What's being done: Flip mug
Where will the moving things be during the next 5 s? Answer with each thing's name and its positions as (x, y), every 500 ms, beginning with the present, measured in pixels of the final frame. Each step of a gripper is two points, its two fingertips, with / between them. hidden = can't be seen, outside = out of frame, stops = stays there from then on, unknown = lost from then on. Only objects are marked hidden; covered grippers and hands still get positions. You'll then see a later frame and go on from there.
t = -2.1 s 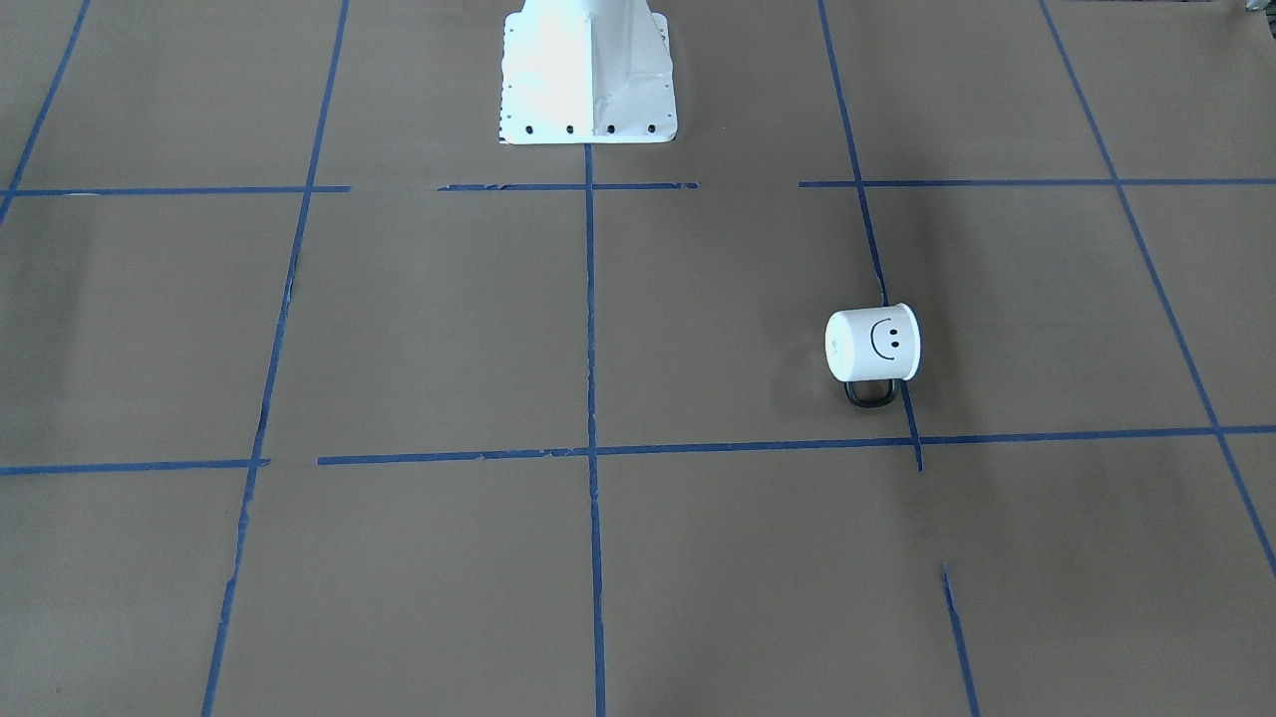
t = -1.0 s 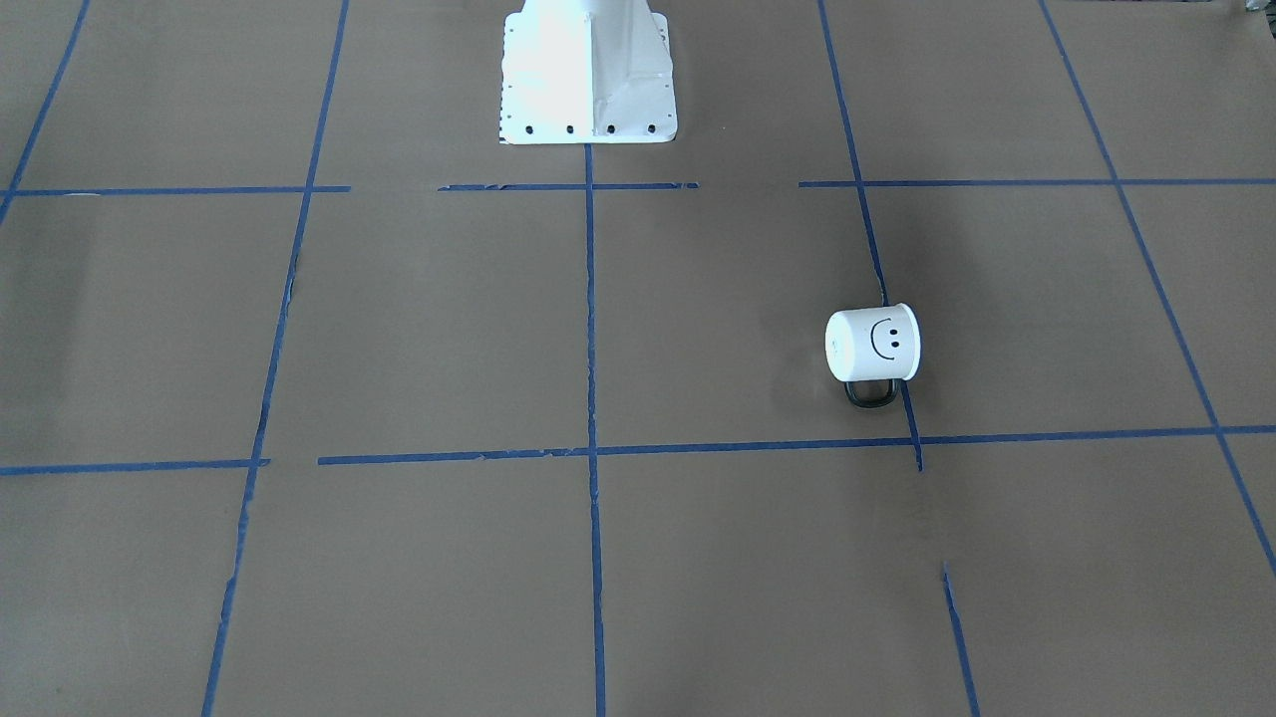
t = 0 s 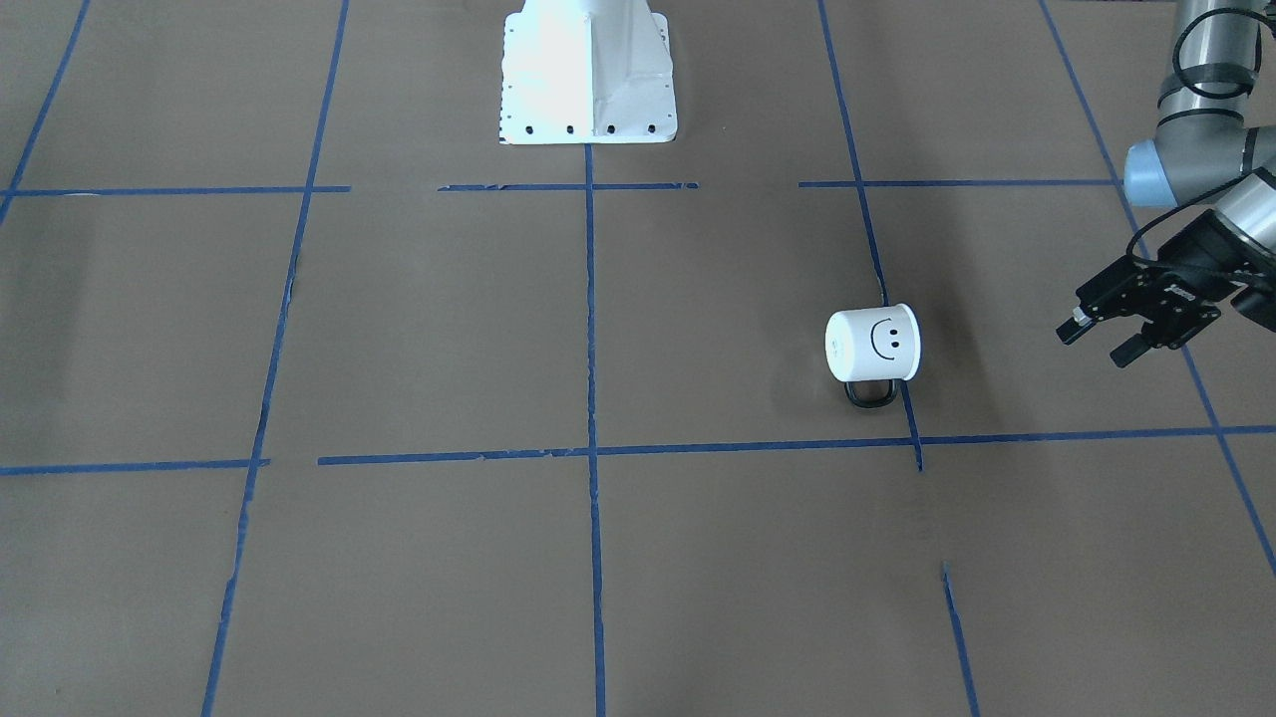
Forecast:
white smiley mug with black handle: (873, 349) (873, 349) (873, 349) (873, 349) (873, 349) (860, 343) (818, 327) (776, 310) (730, 310) (679, 322) (628, 335)
black robot gripper: (1063, 337)/(1119, 358) (995, 323)/(1034, 342) (932, 311)/(953, 327) (912, 318)/(931, 331) (893, 326)/(909, 336) (865, 327)/(879, 335) (821, 315)/(834, 323) (776, 304)/(788, 312) (721, 305)/(733, 310) (658, 317)/(671, 317) (595, 329)/(608, 323)

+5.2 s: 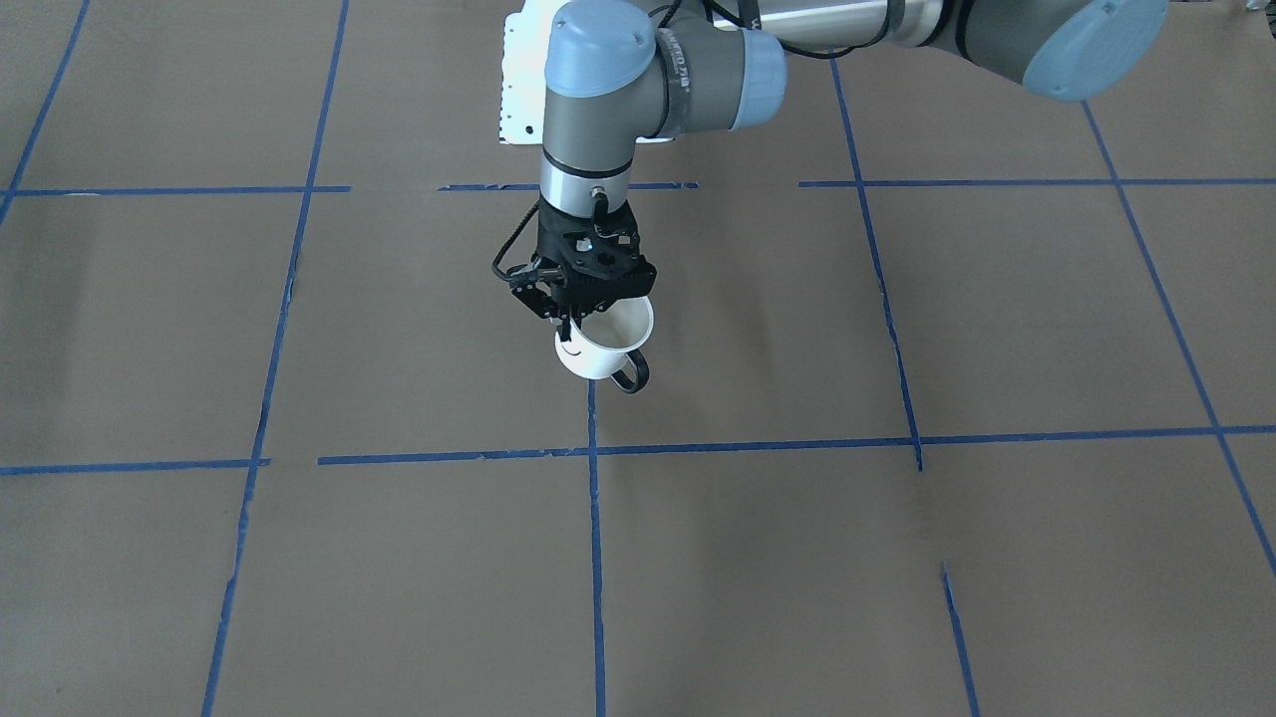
black robot gripper: (564, 335)/(578, 327) (562, 336)/(576, 328) (560, 337)/(574, 330) (554, 335)/(576, 329) (535, 322)/(590, 321) (522, 310)/(609, 314) (675, 335)/(769, 356) (830, 359)/(930, 395) (993, 368)/(1093, 399) (1128, 374)/(1228, 402) outside

